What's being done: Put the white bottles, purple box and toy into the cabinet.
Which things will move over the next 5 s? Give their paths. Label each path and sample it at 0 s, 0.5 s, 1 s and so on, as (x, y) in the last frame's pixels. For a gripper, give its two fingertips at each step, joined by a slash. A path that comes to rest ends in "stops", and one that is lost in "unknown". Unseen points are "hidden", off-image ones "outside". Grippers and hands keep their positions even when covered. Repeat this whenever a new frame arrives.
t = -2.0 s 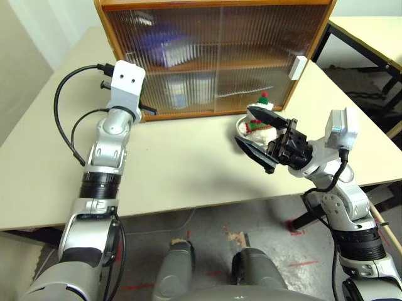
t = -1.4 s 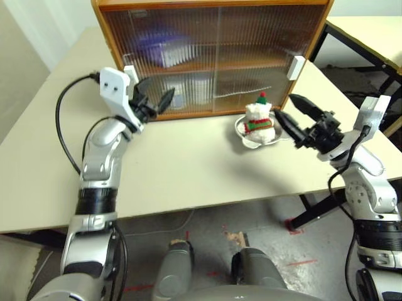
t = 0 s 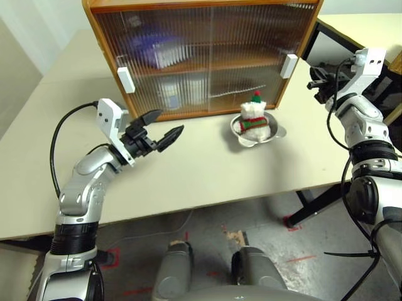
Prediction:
ribbed glass sliding door: (255, 55) (259, 54) (261, 54) (261, 54) (261, 54) (259, 53) (238, 52) (207, 52) (184, 53) (182, 53) (190, 53)
white plush snowman toy: (254, 120) (257, 120) (259, 120) (259, 120) (259, 120) (259, 120) (259, 120) (259, 120) (259, 120) (261, 120) (268, 120)
steel bowl: (255, 129) (258, 129) (261, 129) (261, 129) (261, 129) (261, 129) (261, 129) (261, 129) (261, 129) (263, 129) (270, 128)
left gripper: (162, 110)/(184, 125) (157, 114)/(179, 129) (154, 116)/(176, 131) (155, 115)/(177, 129) (157, 113)/(179, 128) (158, 114)/(180, 129) (157, 119)/(178, 134) (156, 119)/(178, 134) (156, 118)/(178, 134) stops
right gripper: (311, 68)/(316, 67) (302, 68)/(307, 66) (299, 68)/(303, 67) (302, 66)/(306, 65) (306, 63)/(309, 62) (304, 62)/(308, 61) (282, 64)/(286, 63) (253, 66)/(257, 65) (232, 66)/(236, 65) (236, 65)/(242, 62) (266, 69)/(282, 60)

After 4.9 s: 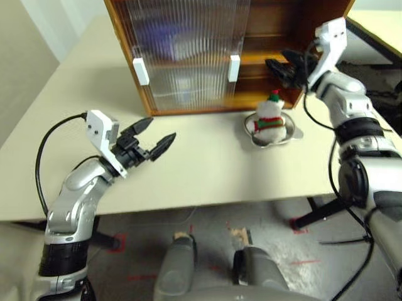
white plush snowman toy: (269, 120) (267, 119) (266, 119) (272, 102) (279, 71) (281, 55) (284, 40) (285, 34) (289, 35) (290, 37) (290, 39)
right gripper: (266, 60)/(282, 51) (265, 103)/(282, 94) (262, 118)/(277, 112) (273, 97)/(280, 95) (282, 65)/(289, 62) (280, 48)/(291, 44) (279, 30)/(293, 26) (277, 19)/(296, 14) (276, 15)/(299, 10) (282, 13)/(305, 6) (300, 12)/(309, 9)

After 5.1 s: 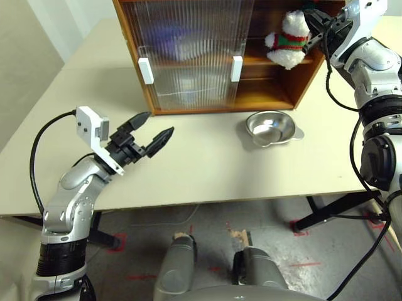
white plush snowman toy: (290, 39) (287, 39) (284, 39) (281, 41) (281, 41) (283, 41) (285, 41) (287, 40) stops
steel bowl: (273, 129) (273, 129) (273, 129) (273, 129) (273, 129) (273, 128) (272, 126) (273, 122) (277, 105) (278, 92) (270, 90)
left gripper: (151, 112)/(174, 127) (151, 110)/(174, 125) (151, 109)/(175, 124) (151, 111)/(175, 126) (157, 116)/(179, 133) (161, 118)/(182, 137) (164, 119)/(184, 138) (164, 120)/(184, 138) (162, 120)/(182, 137) stops
right gripper: (304, 11)/(310, 9) (299, 15)/(305, 12) (296, 12)/(302, 10) (301, 59)/(308, 53) (312, 110)/(317, 105) (311, 120)/(313, 117) (301, 118)/(303, 116) (296, 115)/(298, 112) (300, 104)/(302, 101) (300, 96)/(302, 91) (287, 94)/(289, 90)

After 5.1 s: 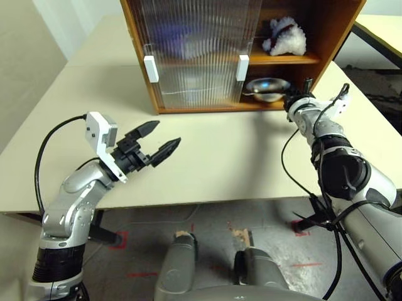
ribbed glass sliding door: (202, 51) (203, 51) (204, 51) (204, 51) (200, 51) (199, 51) (207, 51) (226, 51) (252, 51) (272, 51) (281, 51)
left gripper: (160, 121)/(181, 138) (159, 121)/(180, 138) (158, 122)/(180, 139) (159, 119)/(181, 137) (160, 115)/(182, 133) (159, 114)/(182, 131) stops
right gripper: (284, 93)/(286, 90) (281, 94)/(285, 86) (277, 94)/(283, 82) (288, 96)/(293, 84) (264, 87)/(267, 80) (226, 73)/(230, 70) (230, 66)/(234, 64) (256, 64)/(260, 62) (281, 64)/(285, 62) (300, 65)/(304, 63) (306, 69)/(313, 66)

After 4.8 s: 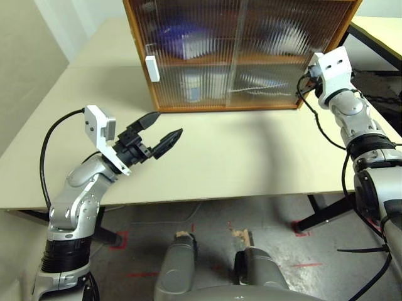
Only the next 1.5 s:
left gripper: (160, 112)/(183, 129) (158, 114)/(180, 129) (134, 116)/(159, 124) (108, 122)/(134, 121)
right gripper: (309, 67)/(313, 65) (302, 72)/(312, 67) (313, 99)/(329, 94) (349, 114)/(371, 114)

